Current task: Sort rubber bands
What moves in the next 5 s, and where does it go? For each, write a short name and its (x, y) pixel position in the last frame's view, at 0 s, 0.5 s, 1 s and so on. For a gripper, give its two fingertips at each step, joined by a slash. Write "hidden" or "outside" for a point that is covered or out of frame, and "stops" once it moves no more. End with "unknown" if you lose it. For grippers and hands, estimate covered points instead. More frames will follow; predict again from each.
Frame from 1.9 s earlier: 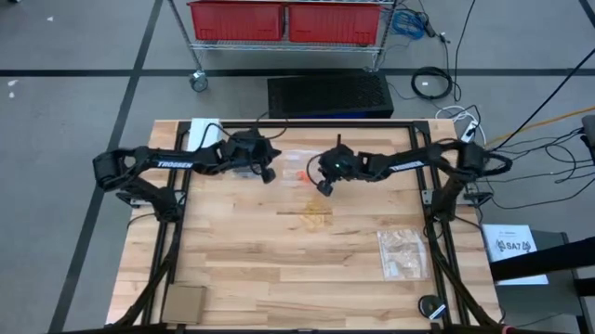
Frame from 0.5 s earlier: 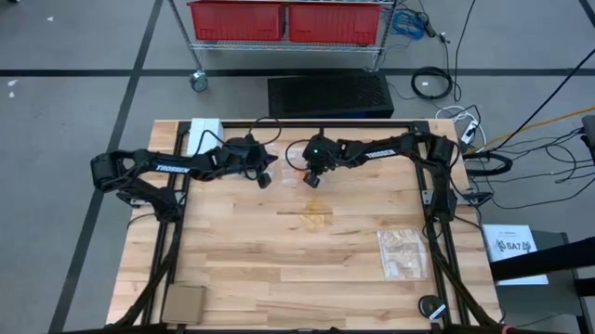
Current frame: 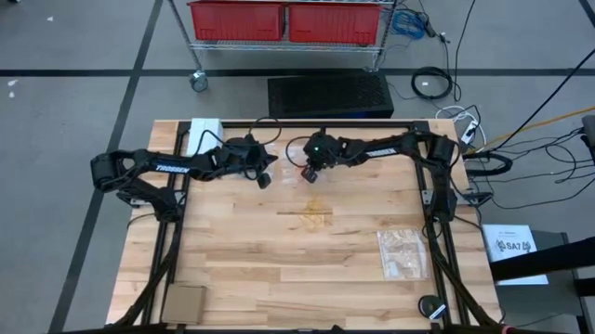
clear plastic zip bag: (403, 254) (403, 254) (403, 254) (392, 237) (381, 219) (373, 208) (368, 205) (360, 196) (339, 195) (325, 193) (321, 192)
robot's left gripper: (277, 159)/(277, 159) (276, 160)/(276, 160) (277, 162)/(277, 162) (277, 161)/(277, 162) (278, 161)/(278, 161) (278, 161)/(278, 161) (277, 161)/(278, 162) (277, 161)/(277, 162) (284, 166)/(284, 166) (296, 182)/(294, 190) (300, 184)/(299, 193)
robot's right gripper: (307, 161)/(307, 161) (336, 182)/(336, 182) (389, 227)/(389, 227) (391, 231)/(391, 231) (367, 204)/(367, 204) (351, 190)/(351, 190) (349, 210)/(354, 203) (351, 211)/(353, 208) (339, 205)/(339, 205) (330, 200)/(330, 199) (326, 198)/(326, 198)

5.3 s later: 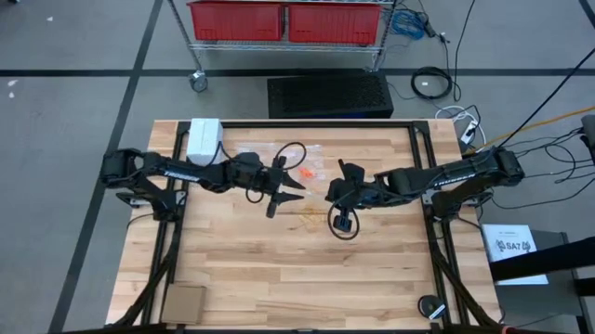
robot's left gripper: (305, 189)/(303, 198) (307, 191)/(306, 194) (306, 195)/(306, 195) (306, 192)/(306, 192) (306, 191)/(306, 191) (306, 187)/(306, 187) stops
robot's right gripper: (326, 198)/(326, 198) (326, 198)/(326, 198) (325, 197)/(325, 196) (309, 194)/(311, 186) (310, 189)/(311, 188) (318, 194)/(318, 194) (318, 191)/(319, 188) (311, 193)/(314, 185) (315, 190)/(315, 189) (330, 200)/(330, 200) (339, 204)/(339, 203)

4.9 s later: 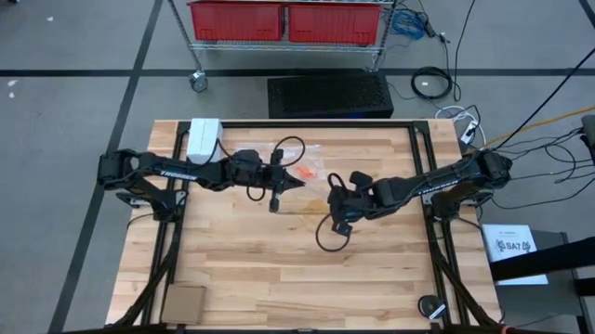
robot's right gripper: (338, 203)/(338, 203) (343, 205)/(344, 203) (332, 200)/(335, 193) (324, 190)/(324, 190) (322, 191)/(322, 191) (322, 192)/(322, 192) (318, 188)/(318, 188) (321, 198)/(321, 198) (320, 194)/(320, 194) (320, 190)/(320, 190) (317, 184)/(317, 184)

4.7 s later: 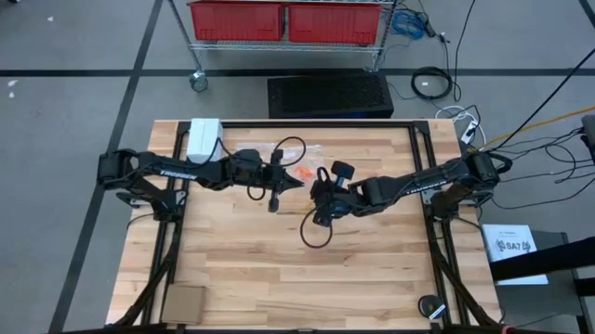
clear plastic zip bag: (312, 190) (310, 191) (306, 195) (301, 200) (302, 200) (302, 200) (300, 202) (296, 203) (297, 198) (293, 190) (292, 186)
robot's left gripper: (303, 185)/(303, 185) (303, 186)/(303, 186) (302, 190)/(302, 190) (301, 196)/(301, 196) (302, 196)/(302, 196) (303, 194)/(303, 194) (306, 193)/(306, 193) (300, 197)/(300, 197) (287, 190)/(287, 190) (277, 183)/(277, 183) (276, 181)/(276, 181)
robot's right gripper: (316, 187)/(316, 187) (312, 191)/(312, 191) (313, 195)/(313, 195) (301, 199)/(302, 196) (302, 201)/(302, 200) (302, 197)/(302, 197) (292, 206)/(294, 199) (304, 206)/(306, 196) (319, 207)/(321, 196) (319, 218)/(323, 208) (311, 217)/(316, 209)

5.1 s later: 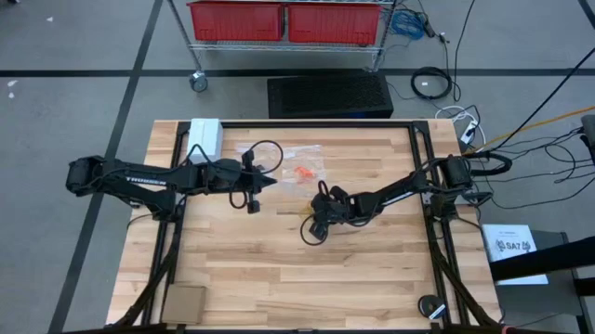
pile of yellow rubber bands: (313, 214) (312, 215) (311, 216) (311, 216) (311, 216) (311, 216) hidden (329, 223) stops
robot's right gripper: (313, 215)/(316, 209) (317, 210)/(317, 210) (319, 207)/(319, 207) (328, 204)/(328, 204) (332, 210)/(333, 207) (322, 216)/(326, 205) (301, 224)/(304, 209) (307, 214)/(310, 199) (313, 220)/(313, 216) (309, 223)/(309, 223) (302, 201)/(302, 201)

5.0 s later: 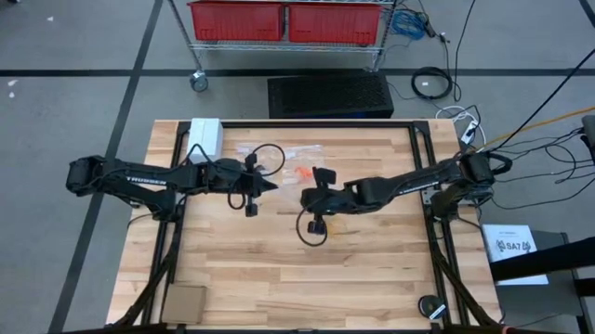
robot's left gripper: (277, 187)/(277, 187) (279, 189)/(279, 189) (279, 186)/(279, 186) (284, 183)/(284, 183) (283, 176)/(283, 176) stops
robot's right gripper: (302, 201)/(302, 201) (296, 194)/(296, 194) (292, 194)/(292, 194) (290, 189)/(290, 187) (290, 193)/(291, 187) (289, 191)/(289, 191) (291, 192)/(291, 192) (297, 184)/(297, 184) (296, 180)/(296, 180) (296, 180)/(296, 180) (292, 186)/(292, 186)

